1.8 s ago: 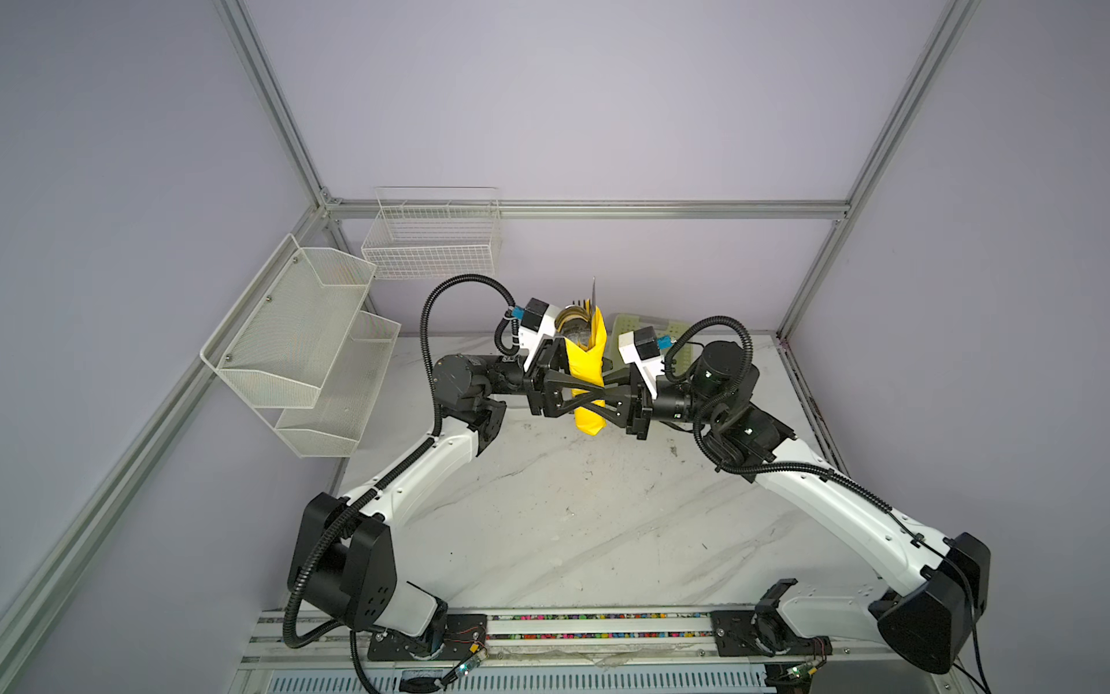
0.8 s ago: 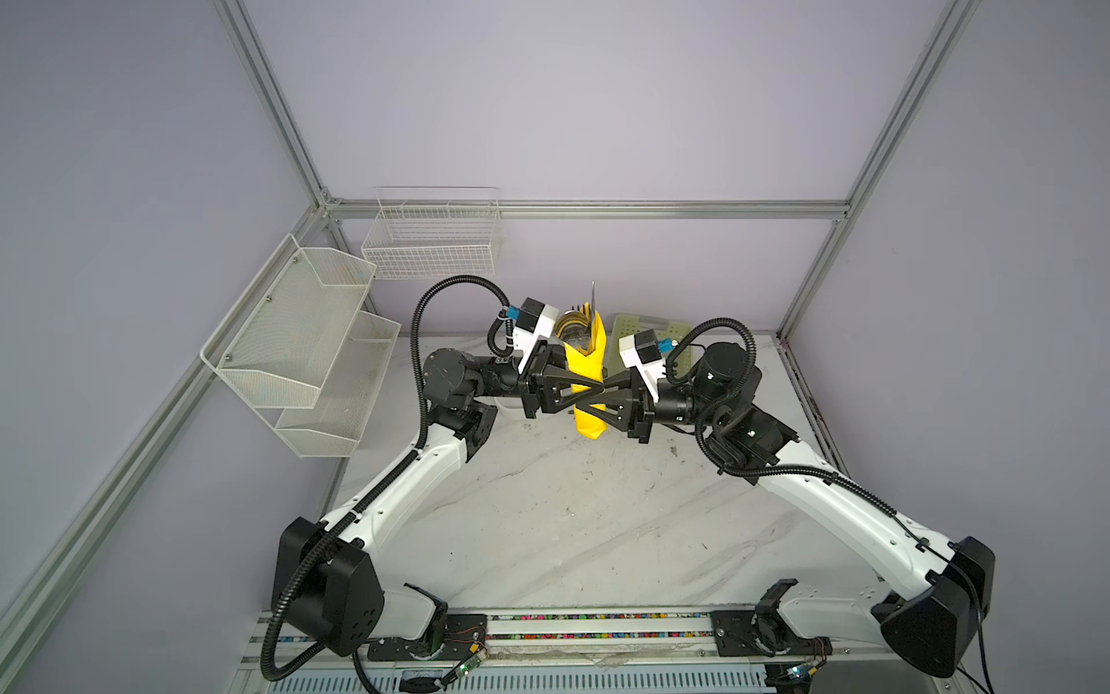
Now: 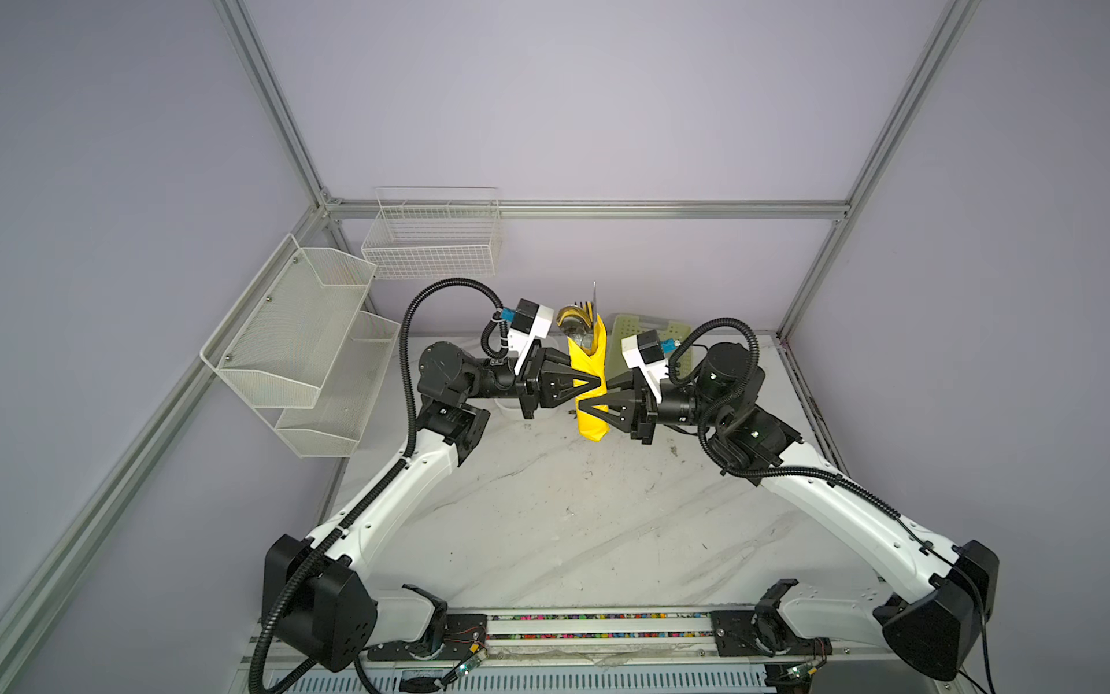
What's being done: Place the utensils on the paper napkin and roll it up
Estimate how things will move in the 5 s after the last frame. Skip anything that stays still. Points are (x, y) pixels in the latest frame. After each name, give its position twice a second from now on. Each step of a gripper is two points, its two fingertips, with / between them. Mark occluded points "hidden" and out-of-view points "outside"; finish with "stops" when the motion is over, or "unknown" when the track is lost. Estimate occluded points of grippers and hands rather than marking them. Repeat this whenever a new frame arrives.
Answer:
yellow napkin roll with utensils: (588, 370) (579, 361) (574, 354) (574, 352) (574, 352) (574, 352) (575, 354) (574, 356) (588, 346) (610, 339) (631, 344)
robot's left gripper: (598, 375)/(598, 379) (589, 364)/(590, 368) (587, 357)/(588, 360) (587, 356)/(587, 360) (587, 357)/(587, 361) (587, 358)/(587, 361) (586, 356)/(587, 364) (573, 340)/(577, 357) (553, 339)/(561, 357) (544, 339)/(553, 355) (538, 347)/(550, 360)
robot's right gripper: (581, 401)/(582, 395) (597, 409)/(599, 393) (592, 409)/(594, 393) (585, 400)/(587, 385) (583, 399)/(584, 387) (583, 395)/(584, 383) (583, 392)/(584, 387) (583, 394)/(583, 389) (593, 379)/(594, 375) (620, 365)/(622, 365) (630, 362)/(631, 365)

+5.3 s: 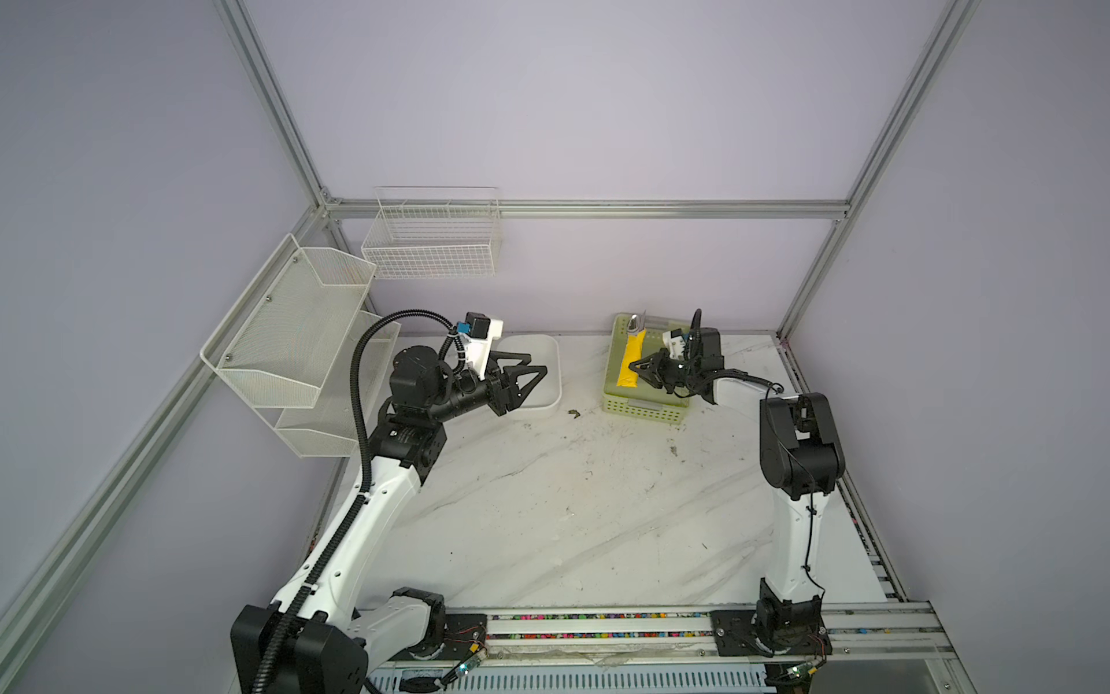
robot's left gripper: (531, 358)/(544, 369) (528, 359)/(543, 370) (528, 357)/(542, 368) (529, 354)/(543, 366) (528, 356)/(542, 367) (528, 357)/(543, 368) (529, 358)/(543, 369) (529, 358)/(543, 369) (529, 355)/(543, 365) (535, 356)/(547, 361) (559, 385)/(569, 385)
robot's right gripper: (630, 366)/(632, 369) (625, 378)/(626, 381) (624, 386)/(626, 388) (626, 387)/(628, 390) (629, 389)/(632, 392) (635, 386)/(642, 393) (645, 385)/(654, 392) (636, 383)/(644, 391) (626, 384)/(631, 391) stops

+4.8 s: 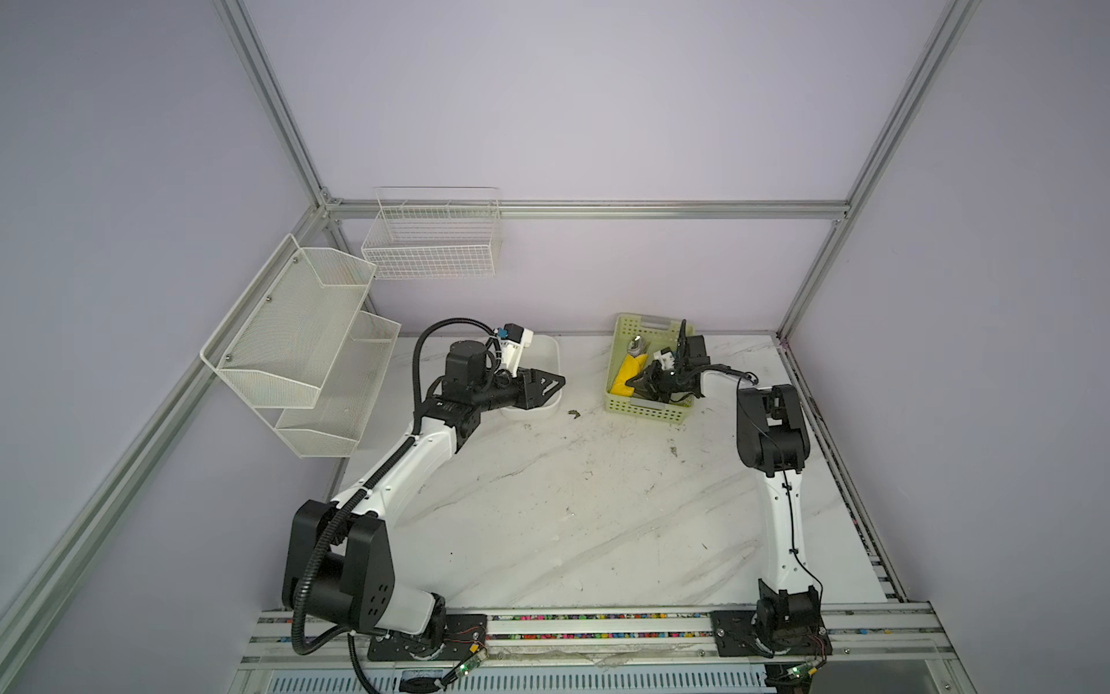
robot's right gripper: (628, 385)/(630, 390) (629, 385)/(629, 386) (630, 389)/(631, 389) (630, 390)/(630, 390) (629, 387)/(634, 394) (629, 381)/(637, 394) (633, 383)/(641, 394) (625, 375)/(634, 387) (618, 374)/(624, 381) (622, 380)/(622, 380) (626, 362)/(626, 362)

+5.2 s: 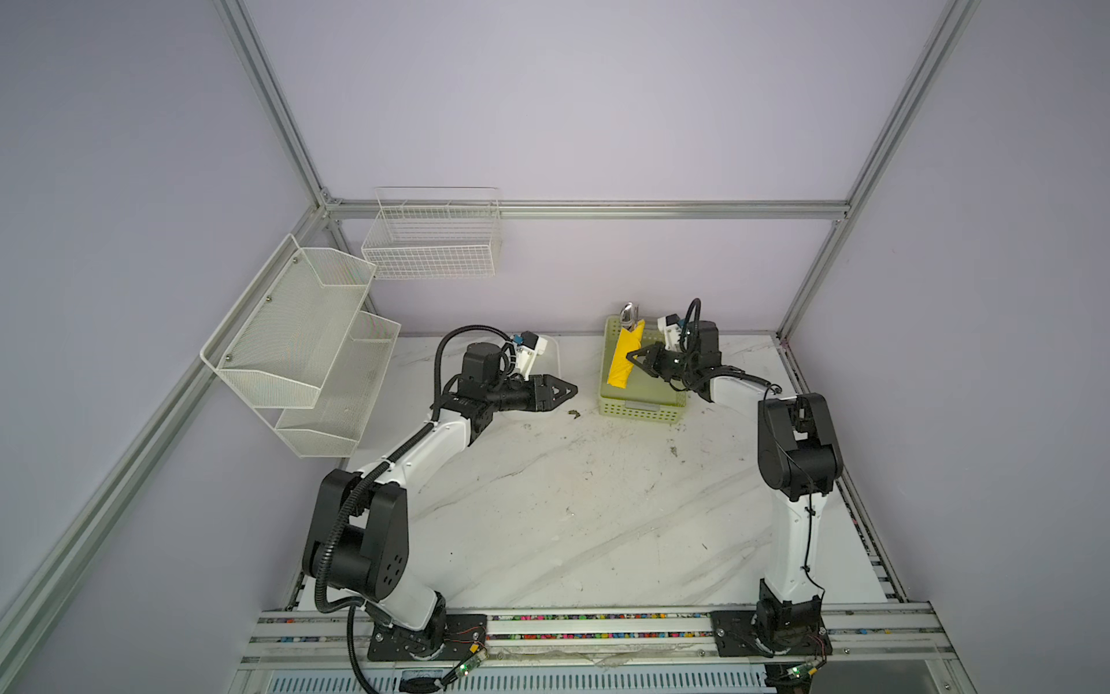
yellow napkin roll with utensils: (624, 349) (610, 321) (586, 338) (579, 339) (571, 340) (563, 341) (558, 348) (554, 349) (556, 347) (564, 341) (569, 338)
robot's left gripper: (567, 389)/(576, 389) (572, 360)/(580, 360) (579, 335)/(583, 339) (583, 331)/(584, 335) (582, 336)/(583, 336) (571, 336)/(572, 337) (566, 346)/(567, 347) (566, 347)/(567, 348) (568, 343)/(569, 344) (564, 337)/(567, 341) (561, 340)/(564, 352)
robot's right gripper: (627, 354)/(628, 355) (617, 335)/(617, 335) (593, 357)/(593, 357) (583, 355)/(583, 355) (581, 358)/(581, 354) (602, 361)/(608, 356) (573, 367)/(581, 364) (560, 370)/(568, 369) (545, 372)/(552, 371) (546, 369)/(548, 367) (563, 368)/(564, 365)

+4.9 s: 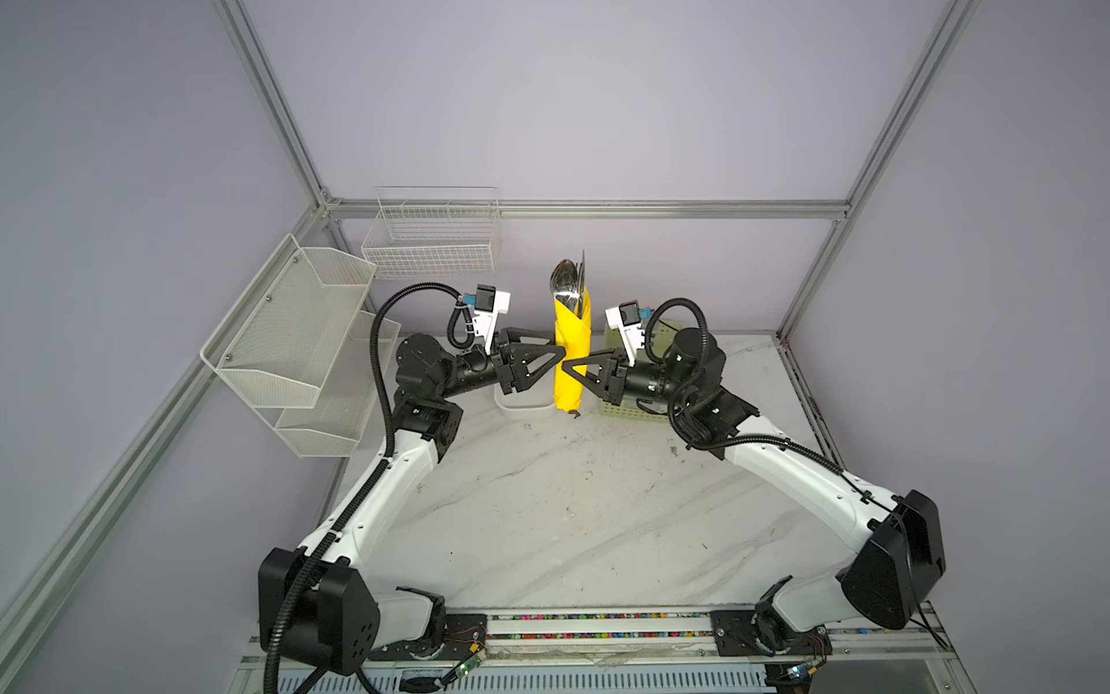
yellow napkin roll with utensils: (571, 337) (563, 344) (562, 349) (568, 346) (566, 348) (565, 348) (564, 347) (564, 344) (593, 332) (614, 338) (623, 356)
robot's left gripper: (559, 339)/(564, 351) (579, 352)/(578, 362) (581, 355)/(580, 361) (581, 356)/(580, 359) (577, 356)/(578, 358) (574, 356)/(575, 358) (572, 354)/(574, 356) (570, 352)/(571, 353) (539, 339)/(546, 345) (525, 349)/(534, 353) (520, 349)/(529, 353)
robot's right gripper: (563, 367)/(565, 364) (558, 379)/(559, 374) (562, 378)/(562, 374) (570, 376)/(571, 372) (581, 372)/(587, 361) (570, 371)/(583, 363) (570, 374)/(578, 369) (566, 374)/(568, 372) (592, 360)/(594, 359) (629, 363)/(631, 364) (629, 362)/(631, 363)

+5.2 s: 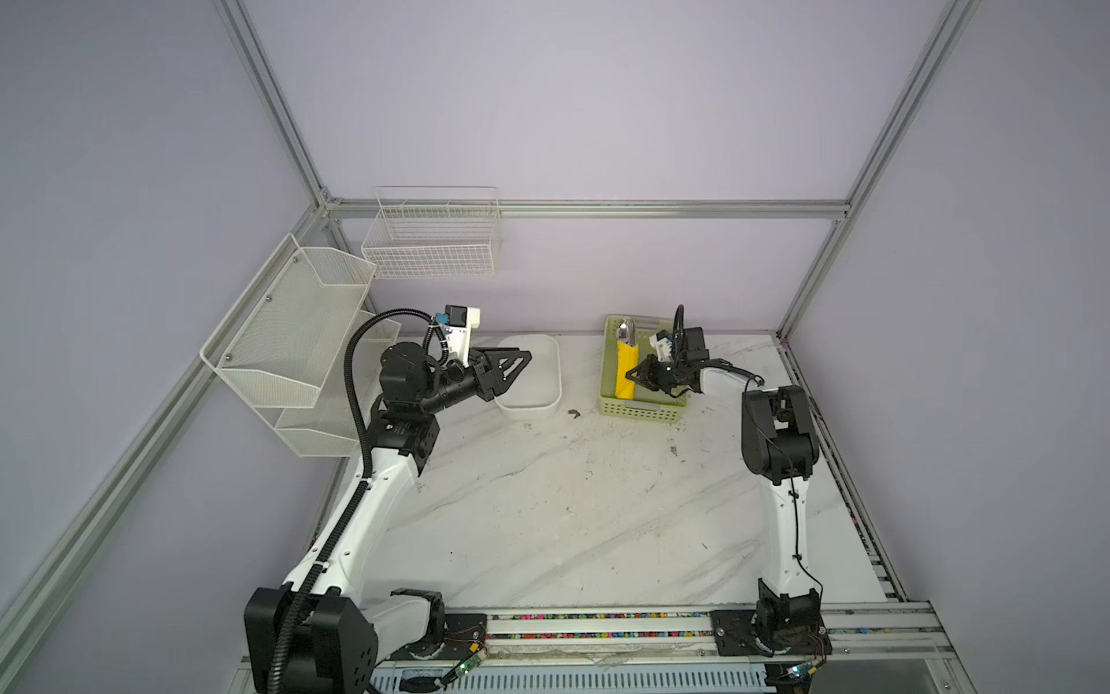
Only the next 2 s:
robot's left gripper: (519, 351)/(529, 355) (517, 350)/(527, 354) (511, 353)/(523, 356) (479, 374)/(513, 372) (417, 419)/(460, 410)
robot's right gripper: (627, 375)/(629, 377) (626, 385)/(628, 387) (628, 381)/(636, 387) (631, 359)/(657, 374) (703, 356)/(739, 367)

